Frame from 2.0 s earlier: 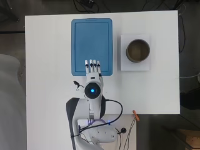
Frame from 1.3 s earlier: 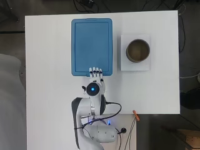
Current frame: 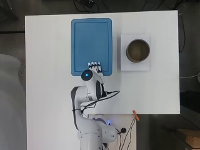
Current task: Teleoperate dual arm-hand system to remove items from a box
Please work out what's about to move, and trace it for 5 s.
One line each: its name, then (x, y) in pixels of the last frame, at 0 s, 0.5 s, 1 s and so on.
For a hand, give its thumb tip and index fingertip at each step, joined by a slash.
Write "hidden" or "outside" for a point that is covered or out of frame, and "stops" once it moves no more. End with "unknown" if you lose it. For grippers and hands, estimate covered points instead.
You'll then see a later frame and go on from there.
blue plastic lid: (92, 47) (91, 47) (91, 47) (91, 47) (91, 47) (91, 47) (91, 47) (91, 46) (91, 44) (91, 42) (90, 40)
white robot hand: (87, 78)/(89, 63) (80, 79)/(76, 70) (82, 78)/(81, 68) (83, 77)/(86, 67) (85, 76)/(91, 65) (84, 76)/(88, 64) (83, 76)/(86, 63) (82, 74)/(85, 61) (82, 72)/(85, 59) (82, 70)/(84, 56) (82, 68)/(88, 58)

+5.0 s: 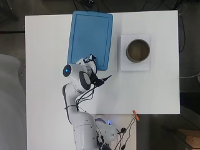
blue plastic lid: (90, 40) (90, 41) (90, 41) (90, 41) (90, 41) (90, 41) (90, 41) (90, 39) (86, 32) (71, 32) hidden
white robot hand: (82, 68)/(88, 58) (76, 71)/(77, 58) (71, 69)/(71, 57) (75, 69)/(77, 58) (78, 69)/(82, 59) (77, 68)/(80, 59) (78, 67)/(81, 58) (81, 65)/(84, 53) (80, 58)/(85, 48) (69, 52)/(69, 43) (80, 35)/(84, 25)

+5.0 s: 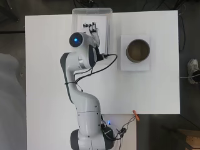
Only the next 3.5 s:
red snack packet: hidden (91, 36) (91, 36) (94, 42) hidden hidden (114, 46) (141, 42)
white robot hand: (80, 35)/(84, 25) (101, 40)/(106, 32) (87, 34)/(92, 25) (88, 41)/(92, 33) (91, 43)/(95, 35) (89, 44)/(93, 36) (112, 49)/(117, 42) (137, 45)/(140, 37)

